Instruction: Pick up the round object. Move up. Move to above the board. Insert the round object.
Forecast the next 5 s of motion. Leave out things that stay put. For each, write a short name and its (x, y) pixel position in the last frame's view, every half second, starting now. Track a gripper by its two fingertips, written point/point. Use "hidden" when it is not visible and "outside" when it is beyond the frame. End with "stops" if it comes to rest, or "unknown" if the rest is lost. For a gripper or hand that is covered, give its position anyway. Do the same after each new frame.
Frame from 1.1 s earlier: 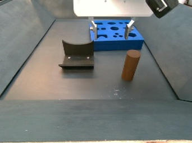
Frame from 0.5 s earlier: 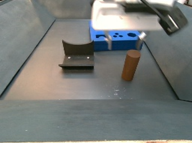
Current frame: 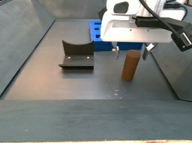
brown cylinder: (131, 65) (131, 65) (131, 65) (132, 65) (132, 65) (132, 65) (132, 64) (133, 64) (133, 64) (133, 64) (135, 55)
gripper: (118, 58)/(142, 59) (127, 64)/(138, 64) (127, 63)/(138, 63) (127, 63)/(139, 63) (128, 63)/(139, 63) (128, 63)/(139, 63) (128, 63)/(139, 63) (128, 63)/(139, 63) (128, 63)/(139, 63) (128, 63)/(139, 63) (128, 53)/(140, 53)

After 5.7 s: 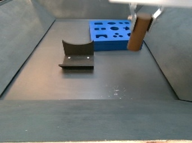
brown cylinder: (139, 32) (143, 15) (146, 4) hidden hidden (114, 1) (113, 3) (112, 5) (110, 7) (114, 14) (115, 16)
gripper: (134, 27)/(146, 28) (139, 5)/(153, 7) outside outside outside outside outside outside (106, 4)/(114, 3) (110, 12)/(118, 11) (112, 14)/(119, 13)

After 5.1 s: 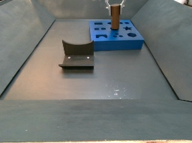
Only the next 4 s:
brown cylinder: (115, 16) (115, 17) (117, 17) (118, 16) (116, 16) (115, 17) (116, 18) (116, 22) (116, 24)
gripper: (111, 15)/(119, 14) (111, 16)/(119, 15) (113, 16)/(121, 15) (115, 14)/(122, 14) (111, 14)/(119, 14) (111, 16)/(119, 16) (112, 16)/(120, 16) (112, 21)/(120, 21) (113, 23)/(120, 23)

